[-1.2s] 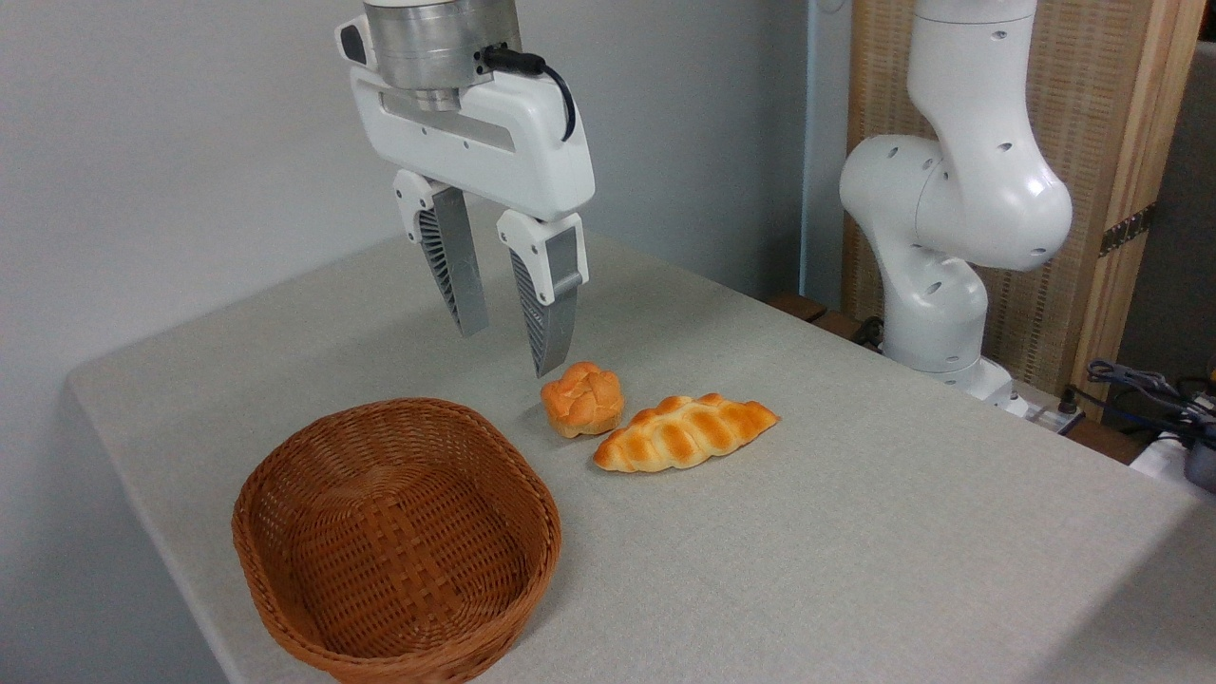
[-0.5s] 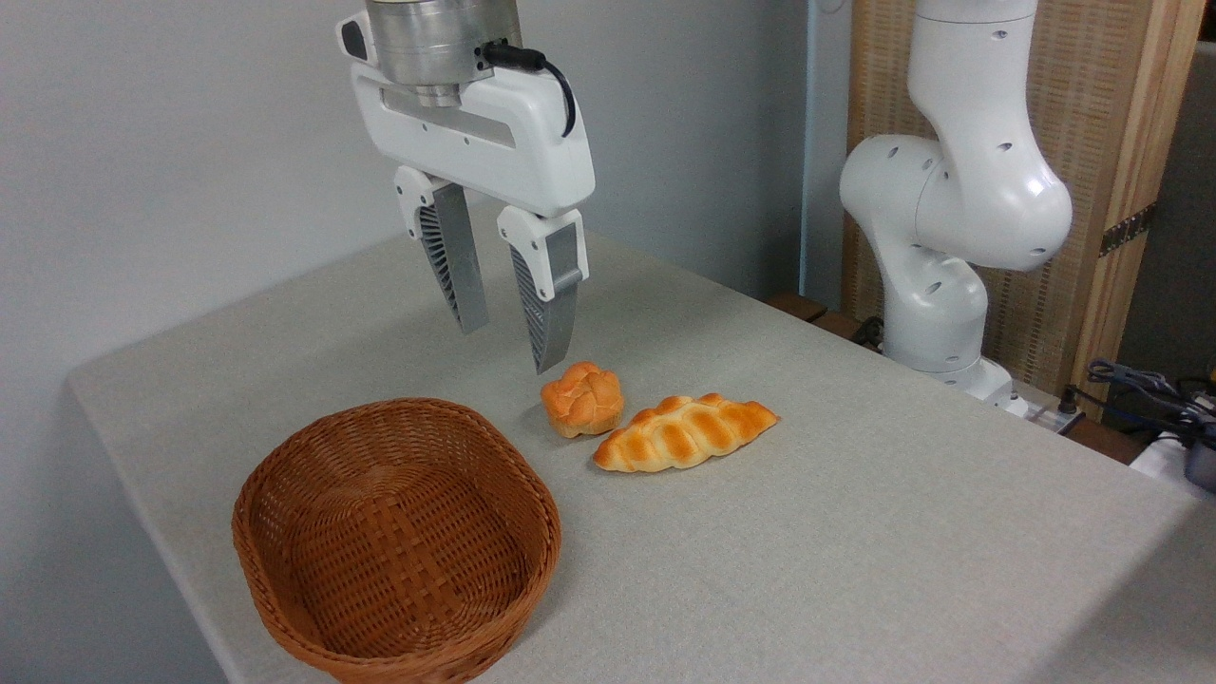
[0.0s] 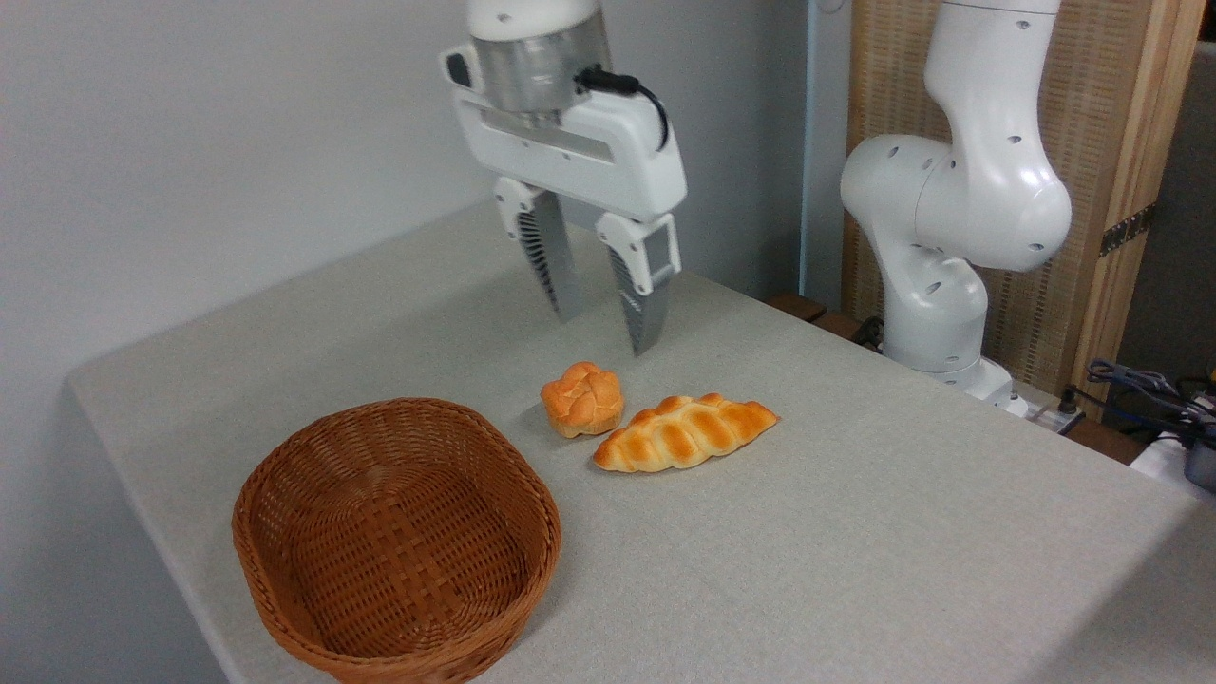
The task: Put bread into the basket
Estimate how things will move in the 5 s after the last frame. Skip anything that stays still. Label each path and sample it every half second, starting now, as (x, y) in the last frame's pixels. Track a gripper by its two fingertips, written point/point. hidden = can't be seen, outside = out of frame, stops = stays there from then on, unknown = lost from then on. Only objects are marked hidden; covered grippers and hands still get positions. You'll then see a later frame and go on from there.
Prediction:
long croissant-shaped bread: (684, 433) (684, 433) (684, 433) (684, 433) (684, 433) (681, 432) (678, 431) (678, 430) (676, 429) (630, 394) (501, 420)
robot gripper: (568, 317)/(644, 350) (675, 338)/(718, 388) (703, 369)/(735, 422) (699, 386)/(732, 441) (693, 402)/(720, 453) (685, 407)/(709, 457) (680, 410)/(701, 456) (680, 414)/(696, 451) (681, 419)/(693, 443) (636, 380)/(651, 401) (508, 403)/(520, 425)

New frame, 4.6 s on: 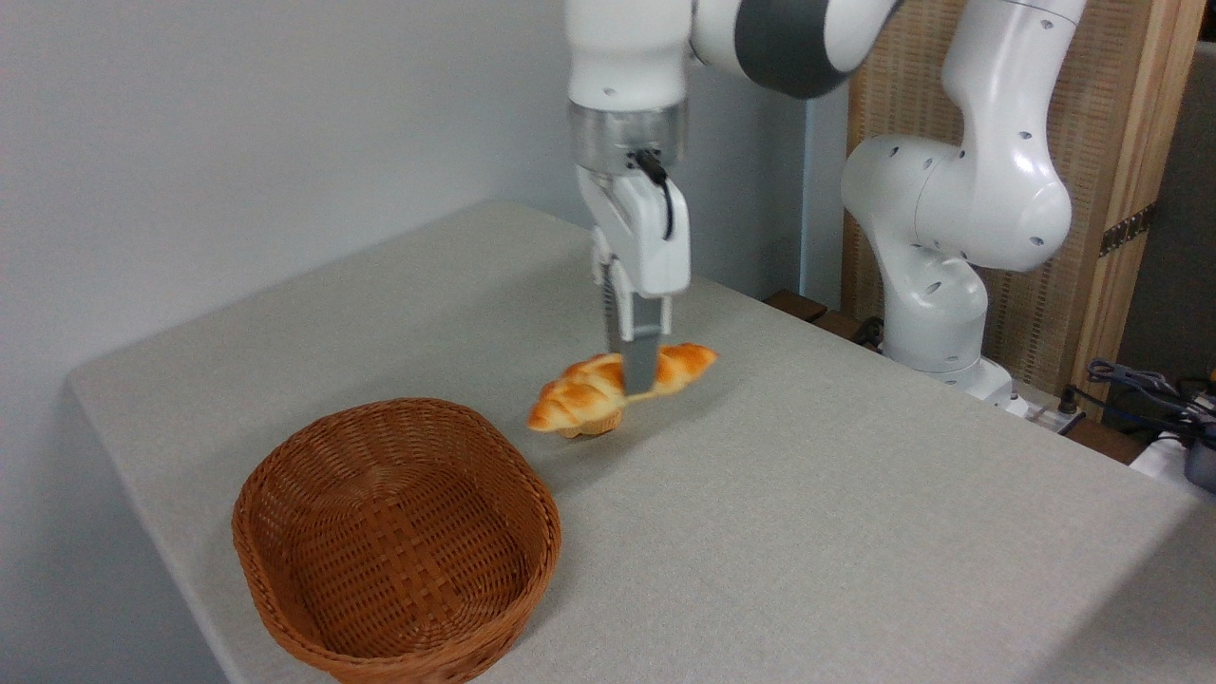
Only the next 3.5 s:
long croissant-shaped bread: (619, 386) (471, 428) (378, 459) (368, 466) (382, 509) stops
robot gripper: (625, 371)/(640, 391) (479, 411)/(489, 433) (388, 440)/(395, 464) (381, 450)/(386, 475) (380, 435)/(382, 483) (376, 408)/(386, 464) (447, 361)/(505, 403) (488, 353)/(555, 393)

